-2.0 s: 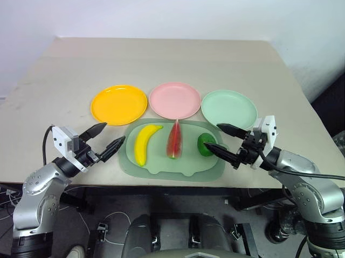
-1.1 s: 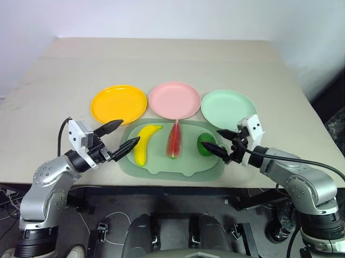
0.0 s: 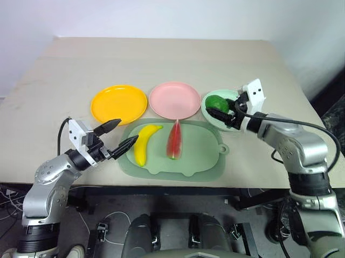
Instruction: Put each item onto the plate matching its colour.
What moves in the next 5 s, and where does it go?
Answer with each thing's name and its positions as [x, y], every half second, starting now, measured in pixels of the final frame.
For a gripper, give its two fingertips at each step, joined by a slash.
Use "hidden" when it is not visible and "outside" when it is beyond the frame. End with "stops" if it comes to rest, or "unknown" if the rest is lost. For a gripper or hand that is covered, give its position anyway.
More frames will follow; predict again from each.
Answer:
green avocado: [217, 105] [226, 108] [229, 106] [227, 106] [227, 106] [227, 106] [227, 106] [227, 106] hidden [227, 106] [226, 106]
red watermelon slice: [174, 141] [174, 141] [174, 141] [174, 141] [173, 141] [171, 142] [166, 142] [164, 142] [164, 142] [167, 141] [164, 142]
left gripper: [121, 119]/[139, 135] [117, 123]/[135, 139] [116, 121]/[135, 138] [121, 120]/[139, 136] [124, 122]/[142, 138] [126, 123]/[143, 140] [127, 124]/[144, 140] [127, 125]/[145, 141] [126, 127]/[143, 142] [125, 126]/[142, 142] [126, 123]/[144, 139]
right gripper: [206, 109]/[222, 99] [212, 112]/[229, 101] [215, 106]/[232, 94] [177, 128]/[192, 119] [164, 136]/[180, 127] [162, 145]/[176, 133] [163, 146]/[174, 136] [164, 140]/[173, 130] [164, 121]/[174, 113] [155, 136]/[171, 125] [157, 149]/[170, 135]

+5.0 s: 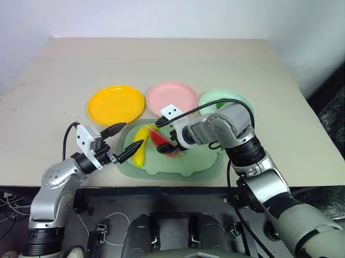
red watermelon slice: [164, 142] [165, 138] [165, 125] [173, 97] [171, 98] [167, 99] [171, 99] stops
yellow banana: [142, 142] [140, 143] [140, 143] [140, 144] [139, 144] [140, 144] [142, 143] [143, 142] [143, 141] [141, 133] [126, 105]
left gripper: [126, 123]/[144, 139] [126, 122]/[144, 139] [125, 122]/[143, 138] [122, 121]/[140, 137] [120, 123]/[139, 137] [116, 123]/[136, 137] [116, 121]/[140, 130] [125, 129]/[151, 133] [133, 138]/[150, 141] [130, 128]/[147, 131] [114, 103]/[130, 104]
right gripper: [157, 149]/[170, 135] [158, 147]/[169, 134] [159, 134]/[170, 122] [166, 105]/[176, 94] [164, 100]/[177, 89] [158, 86]/[176, 77] [184, 130]/[201, 118] [198, 134]/[216, 125] [199, 132]/[218, 124] [187, 139]/[204, 127] [177, 145]/[191, 128]

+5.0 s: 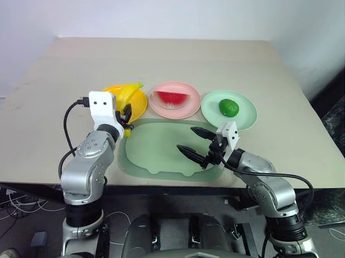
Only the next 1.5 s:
yellow banana: [126, 105] [122, 105] [118, 106] [116, 106]
left gripper: [114, 103]/[130, 104] [110, 104]/[131, 105] [106, 104]/[132, 106] [106, 107]/[133, 111]

